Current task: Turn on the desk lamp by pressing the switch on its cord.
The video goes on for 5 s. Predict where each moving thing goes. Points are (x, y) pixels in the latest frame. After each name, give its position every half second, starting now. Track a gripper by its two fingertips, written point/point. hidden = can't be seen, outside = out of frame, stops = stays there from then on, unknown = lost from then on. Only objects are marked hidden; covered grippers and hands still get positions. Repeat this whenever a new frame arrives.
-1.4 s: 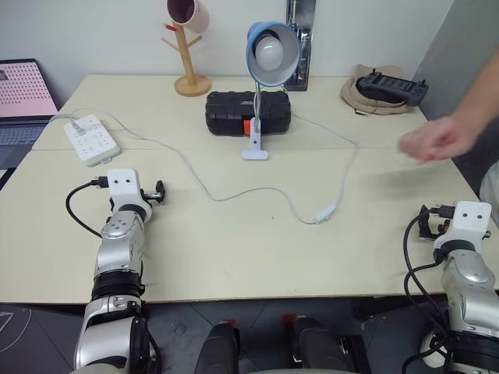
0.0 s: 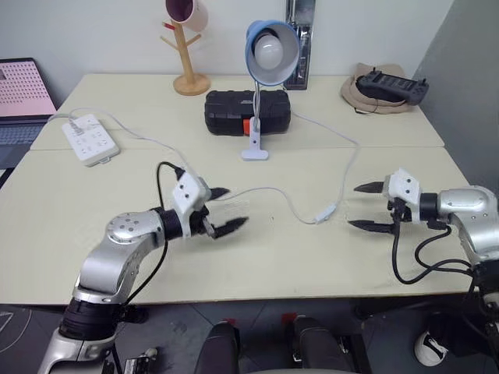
white inline cord switch: (325, 213) (325, 213) (325, 213) (316, 215) (320, 185) (320, 175) (315, 178) (315, 181) (318, 185) stops
left gripper: (230, 191)/(249, 218) (250, 217)/(260, 253) (253, 210)/(264, 246) (253, 210)/(264, 244) (253, 207)/(267, 227) (300, 189)/(301, 190) (313, 181)/(315, 182) (316, 179)/(317, 181) (313, 175)/(315, 176) (314, 177)/(316, 178) (317, 180)/(319, 182)
right gripper: (353, 189)/(348, 222) (331, 191)/(334, 224) (326, 199)/(330, 224) (325, 210)/(326, 220) (330, 196)/(328, 200) (328, 188)/(328, 190) (324, 192)/(324, 195) (324, 196)/(324, 198) stops

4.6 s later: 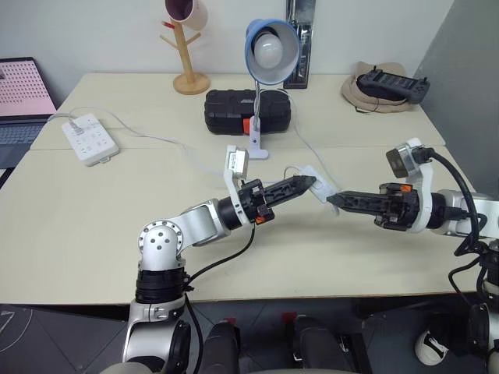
white inline cord switch: (318, 185) (318, 183) (318, 182) (322, 182) (323, 182) (324, 183) (325, 191) (324, 187) (301, 171) (289, 193) (295, 200)
left gripper: (314, 178)/(317, 179) (317, 181)/(320, 182) (320, 179)/(323, 181) (324, 179)/(326, 181) (324, 179)/(327, 180) (325, 179)/(327, 181) (317, 168)/(319, 170) (306, 189)/(310, 191) (244, 180)/(253, 196) (217, 174)/(230, 201) (220, 175)/(232, 203)
right gripper: (327, 198)/(327, 200) (327, 196)/(327, 199) (327, 196)/(327, 199) (330, 197)/(330, 199) (332, 198)/(332, 200) (333, 199)/(333, 202) (330, 209)/(330, 211) (329, 205)/(329, 207) (310, 179)/(308, 184) (302, 188)/(300, 199) (313, 182)/(310, 204)

